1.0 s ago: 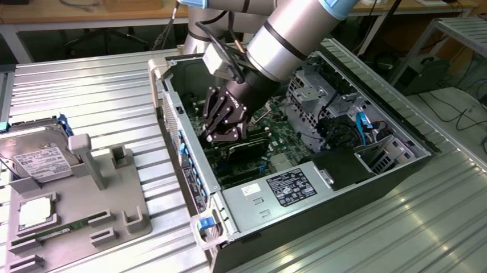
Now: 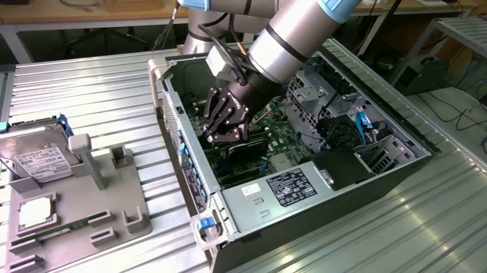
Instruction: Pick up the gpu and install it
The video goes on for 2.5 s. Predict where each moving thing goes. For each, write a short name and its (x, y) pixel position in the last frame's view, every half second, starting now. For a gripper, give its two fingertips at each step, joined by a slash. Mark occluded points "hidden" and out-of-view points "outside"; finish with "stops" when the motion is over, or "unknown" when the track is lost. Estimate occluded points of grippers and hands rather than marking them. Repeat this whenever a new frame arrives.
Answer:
gripper: (203, 145)/(203, 145) (208, 143)/(209, 144) (209, 143)/(209, 143) (210, 143)/(211, 143) (213, 143)/(213, 143) (215, 143)/(215, 143)

